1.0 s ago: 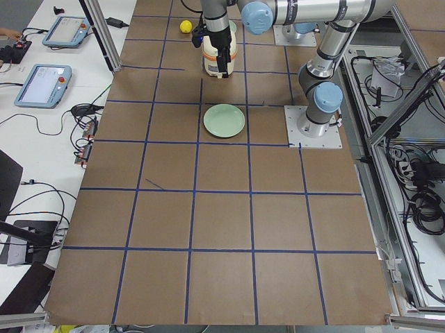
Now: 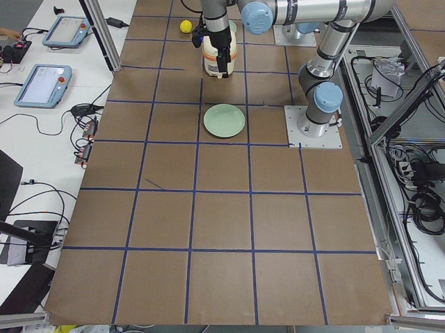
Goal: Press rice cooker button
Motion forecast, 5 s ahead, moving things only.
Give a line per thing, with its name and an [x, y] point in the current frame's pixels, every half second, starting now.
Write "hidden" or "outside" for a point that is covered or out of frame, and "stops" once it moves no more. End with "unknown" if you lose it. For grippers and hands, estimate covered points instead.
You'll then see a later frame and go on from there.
white rice cooker lid: [220, 42] [220, 42] [220, 42] [220, 42] [220, 42] [220, 42] [220, 42] [220, 42] [220, 42] [221, 39] [224, 32]

